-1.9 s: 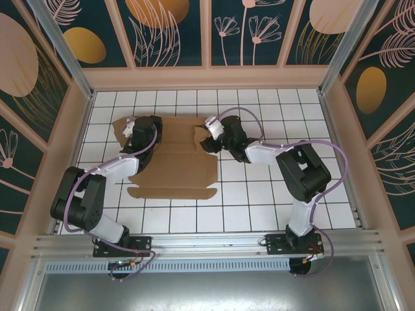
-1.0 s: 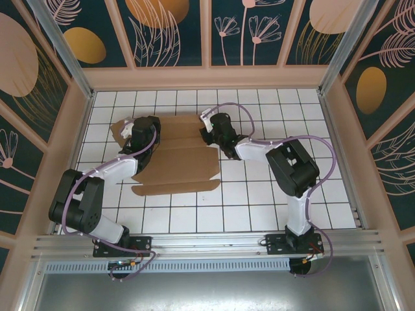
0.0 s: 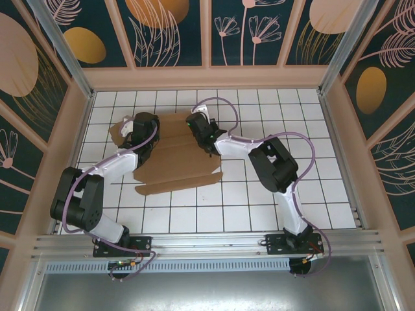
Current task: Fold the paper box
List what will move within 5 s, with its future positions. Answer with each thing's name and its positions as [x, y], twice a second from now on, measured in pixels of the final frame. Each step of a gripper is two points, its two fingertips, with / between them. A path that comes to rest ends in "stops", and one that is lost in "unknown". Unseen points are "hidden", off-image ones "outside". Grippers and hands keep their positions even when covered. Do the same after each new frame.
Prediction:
brown cardboard box: [171, 152] [189, 148] [198, 160] [198, 159] [199, 158] [199, 157] stops
robot's left gripper: [153, 118]/[153, 117] [151, 118]/[155, 107] [146, 116]/[155, 108] [148, 123]/[158, 116] [150, 124]/[159, 117] [153, 128]/[163, 121] [153, 127]/[162, 121] [154, 128]/[163, 122] [153, 129]/[162, 122] [153, 133]/[163, 126] [157, 137]/[166, 130]
robot's right gripper: [206, 122]/[207, 122] [224, 122]/[225, 121] [225, 131]/[229, 129] [227, 131]/[238, 127] [227, 134]/[232, 132] [226, 131]/[232, 129] [224, 130]/[231, 127] [225, 127]/[227, 126] stops

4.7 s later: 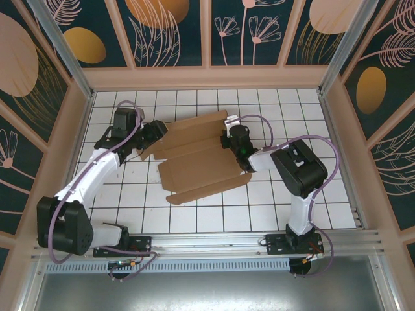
robot's left gripper: [155, 136]/[165, 128] [160, 134]/[168, 127] [165, 125]/[169, 121] [159, 133]/[161, 132] [158, 153]/[164, 150] [150, 150]/[159, 146] [157, 141]/[165, 136] [168, 147]/[175, 143] [144, 125]/[150, 122] [126, 146]/[131, 142] [127, 114]/[135, 110]
robot's right gripper: [227, 129]/[228, 129] [225, 130]/[226, 129] [225, 131]/[226, 131] [230, 131]/[231, 131] [230, 131]/[231, 131] [230, 131]/[231, 131] [230, 131]/[231, 131] [229, 130]/[230, 130] [233, 129]/[234, 128] stops

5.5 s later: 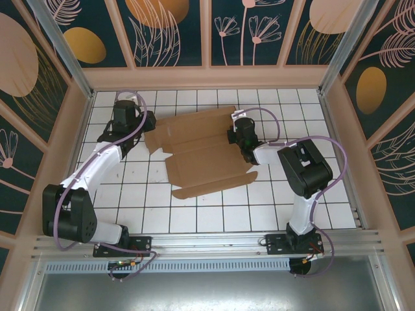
robot's left gripper: [147, 117]/[151, 115] [156, 119]/[156, 119] [164, 128]/[164, 128] [162, 128]/[166, 126] [155, 124]/[156, 124] [134, 136]/[135, 135] [152, 138]/[156, 136] [159, 135]/[164, 134] [160, 130]/[170, 130] [158, 125]/[173, 127] [163, 125]/[177, 127]

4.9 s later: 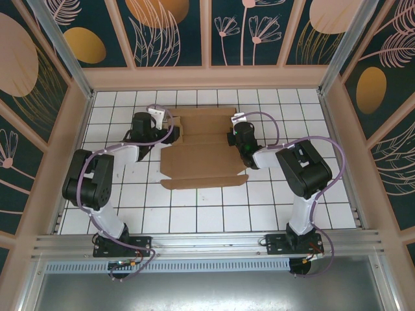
brown cardboard box: [204, 148] [202, 148] [200, 148] [200, 149] [206, 152] [208, 152] [208, 152] [208, 152] [208, 152] [208, 148] [189, 128]
robot's left gripper: [164, 126]/[177, 128] [163, 123]/[168, 123] [162, 121]/[164, 121] [156, 126]/[167, 125] [158, 127]/[172, 126] [156, 115]/[169, 112] [162, 126]/[171, 122] [160, 110]/[170, 107] [200, 108]/[216, 118] [197, 103]/[208, 112] [161, 111]/[171, 110]
robot's right gripper: [235, 128]/[236, 128] [233, 128]/[234, 128] [233, 129]/[233, 128] [234, 129]/[234, 128] [235, 130]/[238, 129] [234, 135]/[242, 133] [234, 136]/[243, 134] [236, 130]/[245, 129] [240, 130]/[252, 129] [246, 136]/[258, 135] [248, 133]/[260, 133]

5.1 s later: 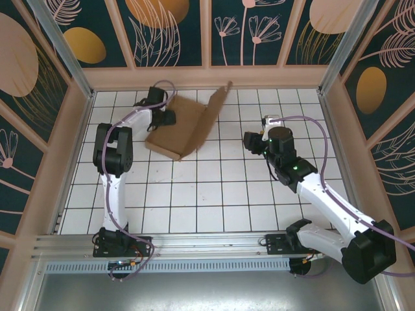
brown cardboard box: [185, 124] [198, 131] [210, 132] [219, 129] [223, 125] [223, 125] [223, 125] [223, 125] [220, 127] [213, 127] [200, 125]
robot's left gripper: [160, 121]/[172, 119] [169, 148]/[179, 139] [199, 156]/[207, 147] [197, 153]/[207, 145] [179, 139]/[195, 136] [163, 124]/[178, 118] [174, 108]/[185, 103] [184, 111]/[193, 107] [184, 125]/[193, 122] [175, 140]/[183, 136] [164, 152]/[174, 147]
robot's right gripper: [248, 133]/[260, 133] [244, 127]/[257, 126] [247, 122]/[261, 123] [259, 121]/[277, 124] [268, 131]/[285, 138] [270, 156]/[281, 166] [263, 173]/[266, 177] [255, 170]/[258, 173] [248, 161]/[250, 164] [241, 151]/[244, 155] [232, 143]/[236, 148]

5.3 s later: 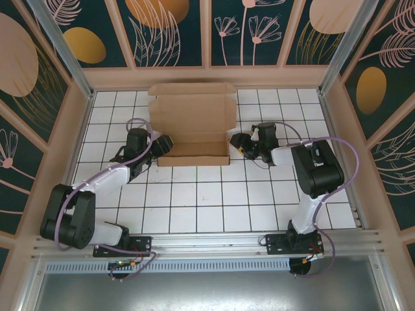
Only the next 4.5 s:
robot's left gripper: [156, 148]/[169, 141] [136, 135]/[153, 127] [125, 114]/[145, 110] [134, 110]/[150, 112] [135, 99]/[148, 97] [130, 107]/[143, 103] [132, 121]/[146, 118] [126, 123]/[141, 120] [125, 126]/[140, 122] [125, 128]/[140, 125]
robot's right gripper: [231, 142]/[238, 148] [247, 136]/[257, 143] [258, 115]/[270, 117] [245, 119]/[255, 113] [201, 111]/[211, 104] [205, 154]/[213, 145] [214, 152]/[223, 144] [220, 139]/[229, 134] [224, 139]/[234, 134] [233, 142]/[237, 141]

